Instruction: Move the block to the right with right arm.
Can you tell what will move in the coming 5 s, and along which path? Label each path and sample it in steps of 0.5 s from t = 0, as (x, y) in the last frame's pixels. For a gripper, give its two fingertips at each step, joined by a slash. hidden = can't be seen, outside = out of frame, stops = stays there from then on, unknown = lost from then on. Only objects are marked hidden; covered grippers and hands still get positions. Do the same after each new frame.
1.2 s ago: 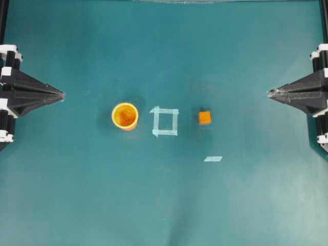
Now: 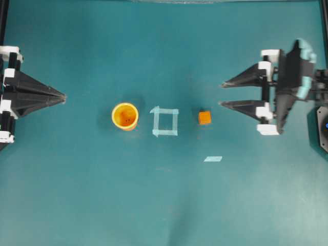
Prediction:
orange block: (204, 117) (204, 117) (204, 115) (206, 117) (210, 122) (208, 117) (225, 112) (243, 108) (280, 106) (313, 107) (325, 108)
robot's right gripper: (223, 112)/(224, 78) (199, 122)/(201, 93) (201, 133)/(201, 105) (202, 135)/(202, 107) (207, 135)/(207, 108) (205, 130)/(205, 107) (207, 124)/(207, 99) (227, 119)/(227, 93) (278, 119)/(277, 91) (311, 121)/(311, 93) outside

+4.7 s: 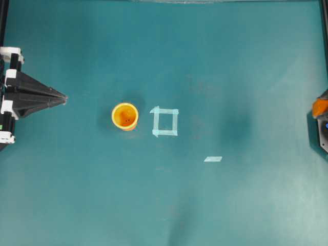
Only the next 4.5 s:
orange block: (321, 108) (327, 109) (327, 109) hidden hidden hidden hidden hidden hidden hidden
robot's right gripper: (319, 121)/(319, 94) outside outside outside stops

